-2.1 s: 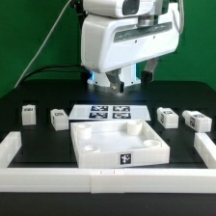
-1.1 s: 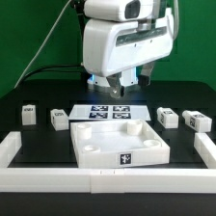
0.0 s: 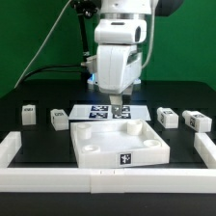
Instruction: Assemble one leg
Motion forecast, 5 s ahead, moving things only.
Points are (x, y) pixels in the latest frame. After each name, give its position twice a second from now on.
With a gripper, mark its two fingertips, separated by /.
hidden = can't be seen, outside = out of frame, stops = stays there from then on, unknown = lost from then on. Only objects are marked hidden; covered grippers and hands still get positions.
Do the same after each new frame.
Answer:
white square tabletop: (118, 143) (118, 143) (118, 143) (118, 143) (118, 143) (118, 143) (119, 143) (125, 144) (139, 146) (156, 152) (162, 155)
gripper: (117, 112)/(123, 105) (120, 120)/(114, 112) (118, 120)/(110, 112) (120, 128)/(112, 119) (120, 135)/(112, 125) (117, 131)/(115, 128) (116, 130)/(116, 129) (125, 130)/(125, 129) (144, 134)/(143, 133) (156, 139)/(156, 138) (161, 139)/(160, 138)

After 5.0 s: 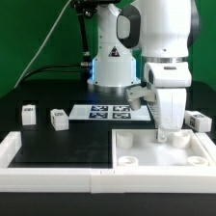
gripper: (161, 139)/(160, 138) (163, 144)/(157, 134) (163, 145)/(157, 134) (172, 119)/(171, 112) (176, 111)/(179, 105) (168, 113)/(188, 108) (183, 110)/(211, 107) (183, 110)/(210, 107) (182, 114)/(208, 109) (185, 116)/(210, 113) (185, 117)/(210, 116)

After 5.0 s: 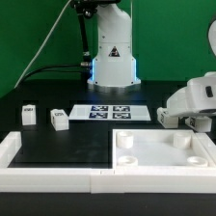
white table leg with tags: (197, 121) (197, 121) (197, 121) (196, 121) (196, 115) (195, 94) (196, 96) (191, 95) (189, 96) (189, 98) (196, 97)
gripper: (185, 117)/(210, 116) (184, 121)/(209, 120) (184, 122)/(206, 121) (190, 122)/(201, 121) (190, 116)/(201, 116) (188, 95)/(200, 95) (188, 99)/(200, 99) (180, 96)/(194, 95) (179, 94)/(193, 93) (180, 96)/(196, 96) (186, 98)/(202, 97)

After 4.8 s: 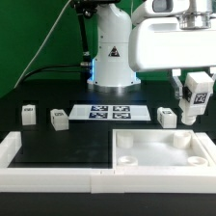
white table leg with tags: (196, 97) (196, 98) (193, 111) (193, 126) (201, 134) (201, 131) (200, 132) (199, 136) (198, 140) stops
gripper: (186, 98)/(202, 97) (186, 98)/(202, 97) (182, 113)/(198, 113) (185, 125)/(201, 125) (191, 134)/(208, 134) (192, 128)/(209, 127) (191, 131)/(207, 130) (188, 136)/(204, 135) (188, 141)/(204, 140) (180, 141)/(210, 139) (177, 141)/(213, 139)

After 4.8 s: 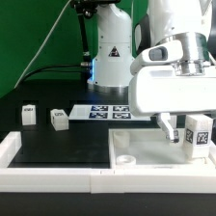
white square tabletop: (160, 154) (160, 154) (160, 154) (160, 154) (160, 154) (161, 154) (162, 154) (162, 154) (163, 154) stops
white table leg with tags: (198, 140) (198, 140) (198, 140) (198, 140) (198, 140) (197, 140) (196, 141) (197, 141) (200, 141) (202, 141) (202, 141)
gripper: (178, 141)/(212, 139) (179, 125)/(214, 123) (180, 127)/(214, 125) (174, 127)/(210, 122) (177, 129)/(212, 124) (186, 128)/(202, 126) (186, 128)/(205, 128) (193, 127)/(209, 130) (197, 127)/(209, 131) (189, 125)/outside (182, 129)/outside

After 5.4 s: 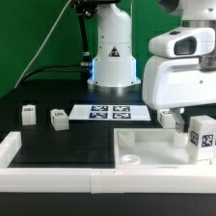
gripper: (186, 132)/outside (190, 131)/(209, 129) (192, 131)/(208, 129) (193, 130)/(211, 132) (196, 129)/(208, 134) (194, 128)/(212, 136) (190, 129)/outside (184, 133)/outside (183, 136)/outside (193, 134)/(211, 133) (193, 132)/(211, 135)

